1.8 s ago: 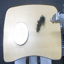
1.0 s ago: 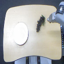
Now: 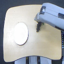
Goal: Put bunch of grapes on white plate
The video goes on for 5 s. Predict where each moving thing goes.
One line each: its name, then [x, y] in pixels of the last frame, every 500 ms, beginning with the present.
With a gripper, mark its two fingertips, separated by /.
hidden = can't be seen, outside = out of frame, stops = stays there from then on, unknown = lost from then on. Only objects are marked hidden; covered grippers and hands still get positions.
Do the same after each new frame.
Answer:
bunch of dark grapes: [41, 23] [41, 23] [42, 23] [41, 24] [41, 24] [41, 24] [41, 24] [41, 24] [41, 24] [41, 23] [39, 23]
robot gripper: [37, 22]/[45, 22] [38, 20]/[45, 20] [38, 18]/[46, 19] [40, 20]/[48, 21] [39, 22]/[46, 23] [38, 22]/[45, 23] [38, 23]/[44, 23] [39, 22]/[43, 23] [40, 22]/[42, 22] [40, 21]/[42, 21] [38, 21]/[40, 21]

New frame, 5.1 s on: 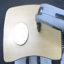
bunch of dark grapes: [39, 23] [32, 26] [26, 30] [20, 34] [19, 32] [20, 31] stops
robot gripper: [38, 21]/[40, 21] [31, 24]/[34, 24] [24, 28]/[27, 28] [19, 32]/[21, 32] [18, 30]/[21, 30] [19, 29]/[21, 29] [19, 29]/[22, 29] [19, 29]/[23, 29] [18, 29]/[24, 29] [16, 29]/[24, 29] [14, 24]/[22, 24]

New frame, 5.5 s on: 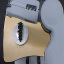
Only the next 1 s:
robot gripper: [11, 17]/[20, 18] [16, 16]/[26, 17] [35, 13]/[44, 14]

